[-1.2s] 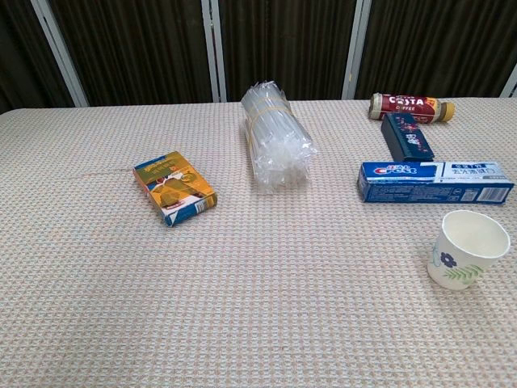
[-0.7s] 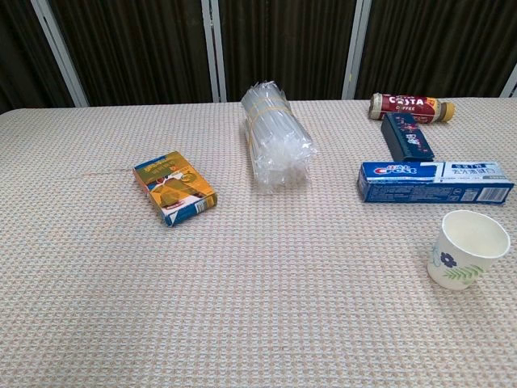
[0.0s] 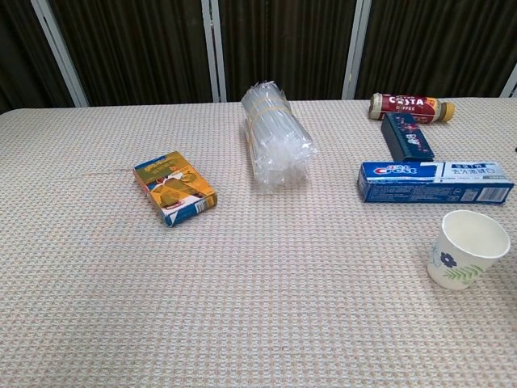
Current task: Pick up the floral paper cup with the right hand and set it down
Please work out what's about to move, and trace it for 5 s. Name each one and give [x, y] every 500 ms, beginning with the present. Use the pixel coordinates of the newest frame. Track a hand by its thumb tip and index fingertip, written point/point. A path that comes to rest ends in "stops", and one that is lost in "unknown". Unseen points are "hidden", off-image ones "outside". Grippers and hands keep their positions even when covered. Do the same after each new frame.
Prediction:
floral paper cup: [467, 249] [467, 249] [467, 250] [465, 252] [457, 247] [431, 223] [454, 219] [487, 224] [499, 226] [503, 229] [503, 229]
right robot hand: outside [515, 261]/[481, 185] [507, 272]/[471, 205] [485, 271]/[465, 221] [470, 260]/[459, 217] [441, 232]/[442, 196] [465, 238]/[473, 194] [502, 240]/[504, 180] [511, 235]/[500, 178] [503, 246]/[487, 200] [493, 251]/[484, 211]

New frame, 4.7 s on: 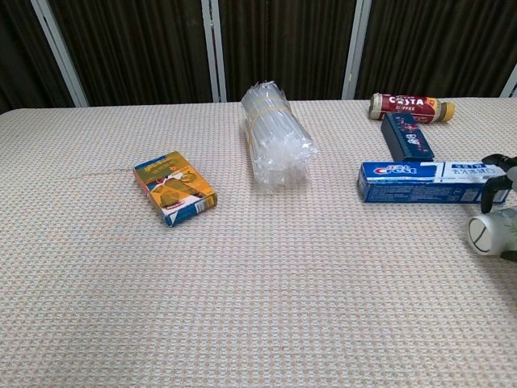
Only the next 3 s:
floral paper cup: [506, 231] [501, 228] [470, 200] [455, 224] [464, 238] [470, 238] [470, 238]
right robot hand: [500, 255]/[486, 213] [488, 247]/[483, 210] [444, 205]/[464, 169] [432, 226]/[453, 192] [454, 238]/[481, 197] [475, 225]/[509, 170] [490, 147]/[515, 117]

